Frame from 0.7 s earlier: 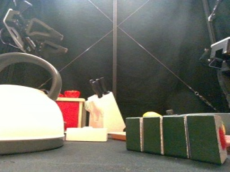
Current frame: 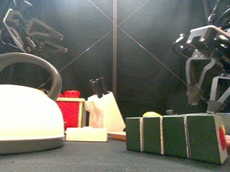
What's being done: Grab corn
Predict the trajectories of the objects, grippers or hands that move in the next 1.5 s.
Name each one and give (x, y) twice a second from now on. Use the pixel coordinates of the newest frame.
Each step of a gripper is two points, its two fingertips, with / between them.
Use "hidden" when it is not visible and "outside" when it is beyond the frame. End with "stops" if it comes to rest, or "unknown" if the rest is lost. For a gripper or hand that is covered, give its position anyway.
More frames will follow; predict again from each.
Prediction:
right gripper: (192, 104)/(211, 113) (193, 122)/(213, 129) (196, 128)/(213, 135) (198, 129)/(211, 134)

